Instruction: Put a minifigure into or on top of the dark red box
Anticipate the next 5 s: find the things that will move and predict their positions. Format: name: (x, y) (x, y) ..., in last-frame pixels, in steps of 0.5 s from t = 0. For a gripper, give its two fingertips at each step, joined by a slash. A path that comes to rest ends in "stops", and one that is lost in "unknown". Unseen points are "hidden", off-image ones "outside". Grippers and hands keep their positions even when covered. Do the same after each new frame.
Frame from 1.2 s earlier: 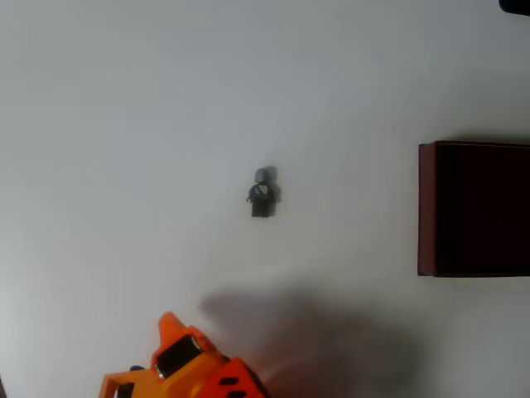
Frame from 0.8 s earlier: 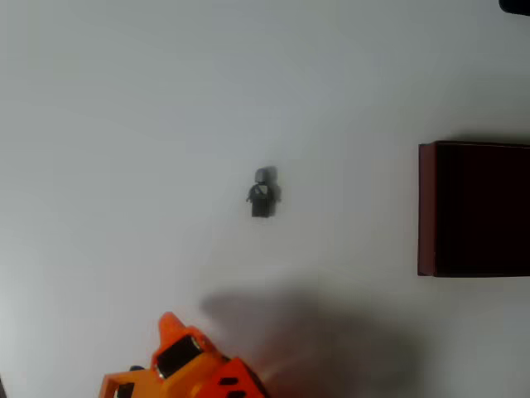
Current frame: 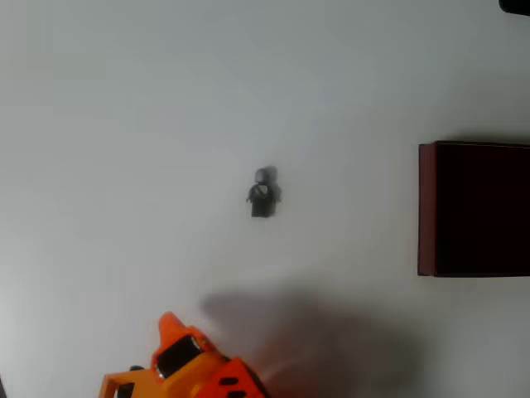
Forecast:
gripper: (171, 316)/(171, 316) (171, 316)/(171, 316) (183, 319)/(182, 318) (171, 303)/(200, 281) (205, 280)/(245, 275) (232, 243)/(272, 246) (239, 223)/(279, 230) (244, 210)/(283, 217) (240, 207)/(277, 213) (242, 203)/(273, 208) (243, 211)/(273, 216)

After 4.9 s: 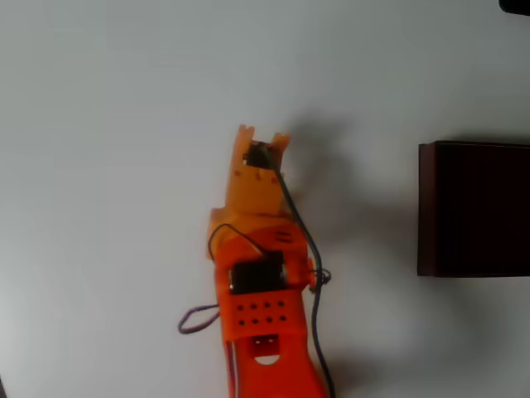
gripper: (243, 210)/(273, 215) (245, 215)/(256, 217) (253, 215)/(262, 216) (383, 225)/(393, 226) (476, 235)/(486, 235) (478, 233)/(510, 231) (327, 231)/(336, 222) (156, 298)/(156, 298) (162, 322)/(162, 321) (169, 335)/(169, 335) (165, 339)/(165, 339)

